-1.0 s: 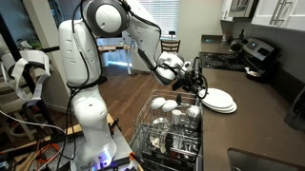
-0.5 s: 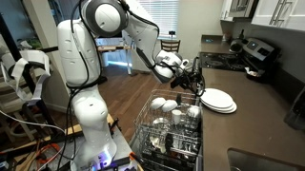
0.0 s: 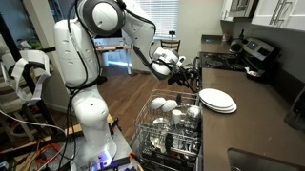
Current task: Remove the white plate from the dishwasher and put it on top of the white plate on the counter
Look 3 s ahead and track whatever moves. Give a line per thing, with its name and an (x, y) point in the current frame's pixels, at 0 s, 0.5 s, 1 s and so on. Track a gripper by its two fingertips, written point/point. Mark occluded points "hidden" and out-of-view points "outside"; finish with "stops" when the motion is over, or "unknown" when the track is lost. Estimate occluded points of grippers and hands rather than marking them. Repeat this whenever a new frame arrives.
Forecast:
gripper: (199, 81)/(189, 87) (196, 78)/(186, 84) (191, 75)/(180, 79) (188, 82)/(178, 84) stops

